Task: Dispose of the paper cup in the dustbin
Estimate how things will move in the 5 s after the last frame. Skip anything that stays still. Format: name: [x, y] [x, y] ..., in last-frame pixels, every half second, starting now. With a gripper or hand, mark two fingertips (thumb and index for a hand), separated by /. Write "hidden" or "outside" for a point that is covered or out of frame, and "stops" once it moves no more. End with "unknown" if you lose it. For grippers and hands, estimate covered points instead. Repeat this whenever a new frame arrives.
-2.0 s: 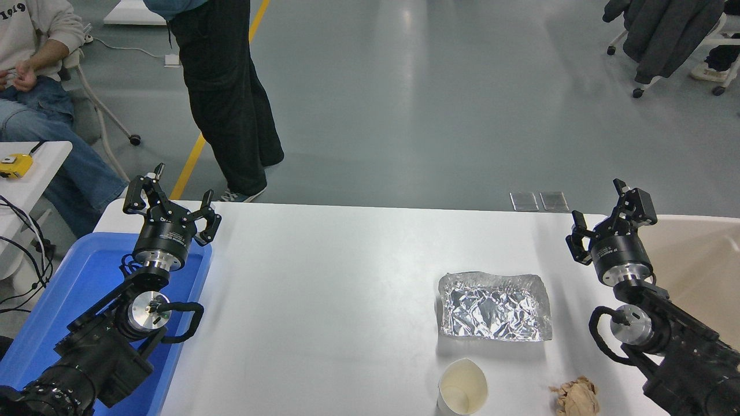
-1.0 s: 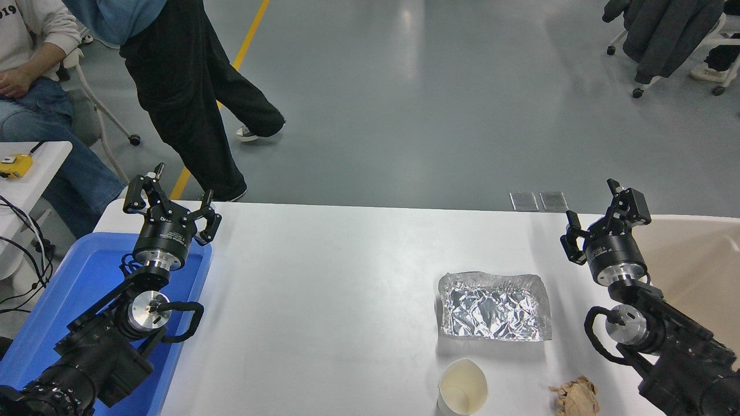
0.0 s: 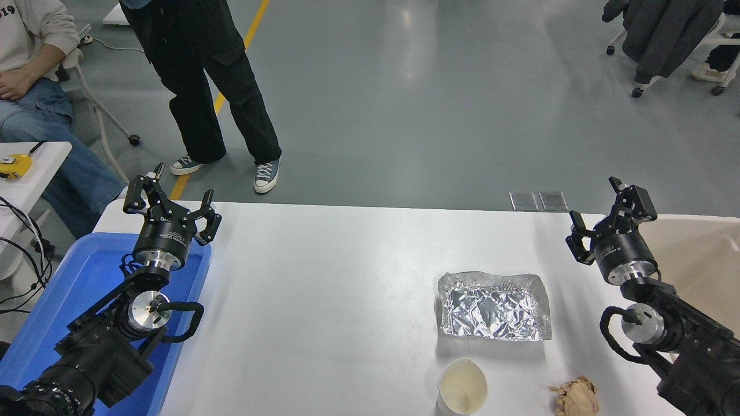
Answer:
white paper cup: [462, 389] [462, 389] [462, 389] [462, 389] [462, 389] [462, 389] [462, 389] [462, 388] [460, 380] [472, 322] [495, 259]
robot's right gripper: [615, 176]/[578, 206] [596, 170]/[562, 206] [548, 173]/[542, 215] [498, 232]/[520, 258] [457, 321]/[492, 312] [455, 376]/[486, 350] [453, 385]/[479, 360] [465, 372]/[465, 372] [464, 367]/[464, 367] [472, 323]/[472, 323] [503, 243]/[503, 243]

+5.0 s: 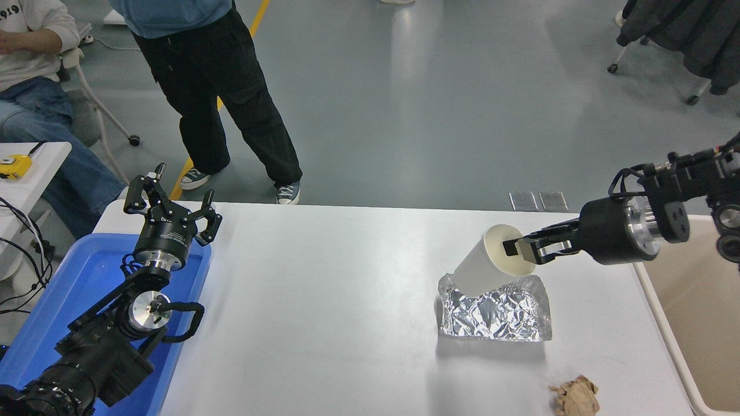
white paper cup: [495, 260] [512, 222] [563, 185] [642, 162] [695, 173] [715, 221] [722, 271] [730, 297] [732, 296] [684, 314] hidden
second person's hand: outside outside outside outside outside [16, 122]/[30, 124] [20, 128]/[34, 129] [23, 130]/[37, 134] [23, 124]/[38, 134] [20, 117]/[29, 129] [6, 110]/[26, 124]
robot's right gripper: [502, 244]/[502, 244] [521, 211]/[521, 211] [565, 182]/[565, 182] [660, 148]/[660, 148] [719, 179]/[719, 179] outside outside outside outside outside outside/[736, 304]

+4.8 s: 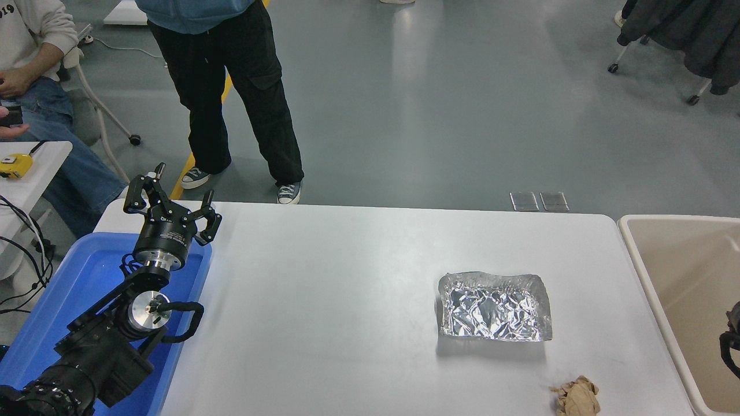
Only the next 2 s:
robot's right gripper: outside/[738, 310] [739, 251]/[717, 292] [686, 203]/[651, 239] [661, 178]/[615, 207] [639, 180]/[592, 205]

